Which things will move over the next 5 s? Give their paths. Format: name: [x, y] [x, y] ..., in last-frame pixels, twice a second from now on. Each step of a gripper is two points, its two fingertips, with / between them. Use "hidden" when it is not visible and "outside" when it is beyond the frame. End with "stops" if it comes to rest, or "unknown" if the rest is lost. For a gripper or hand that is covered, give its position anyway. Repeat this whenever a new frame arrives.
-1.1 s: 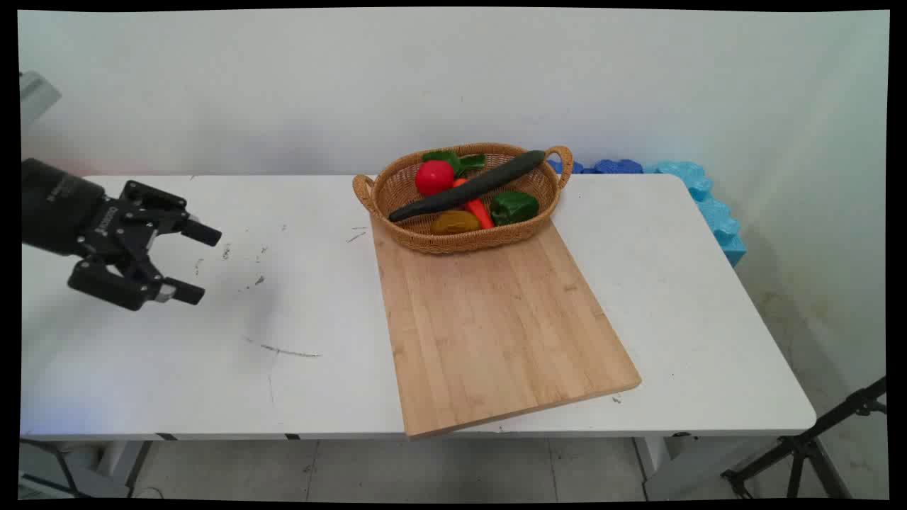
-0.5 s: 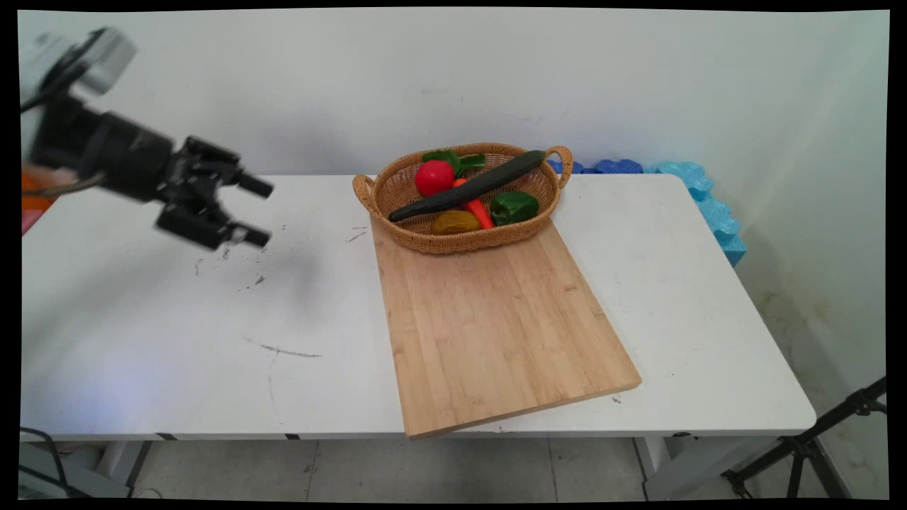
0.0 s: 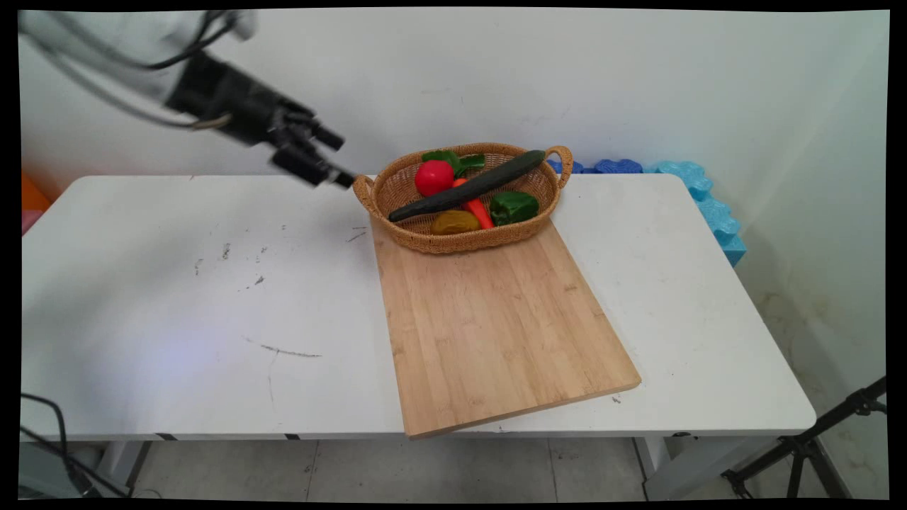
dark green cucumber: [471, 190] [471, 190] [471, 190] [471, 190] [471, 190] [473, 181] [473, 159] [466, 147] [454, 183] [452, 243] [467, 271]
black robot gripper: [353, 183]/[342, 144] [408, 169]/[393, 138] [449, 177]/[434, 150] [482, 184]/[467, 162] [484, 190]/[471, 172] [482, 181]/[475, 171] [482, 158]/[475, 149] [475, 144]/[468, 136] [460, 183]/[454, 172] [453, 247]/[448, 234] [466, 277]/[461, 262]

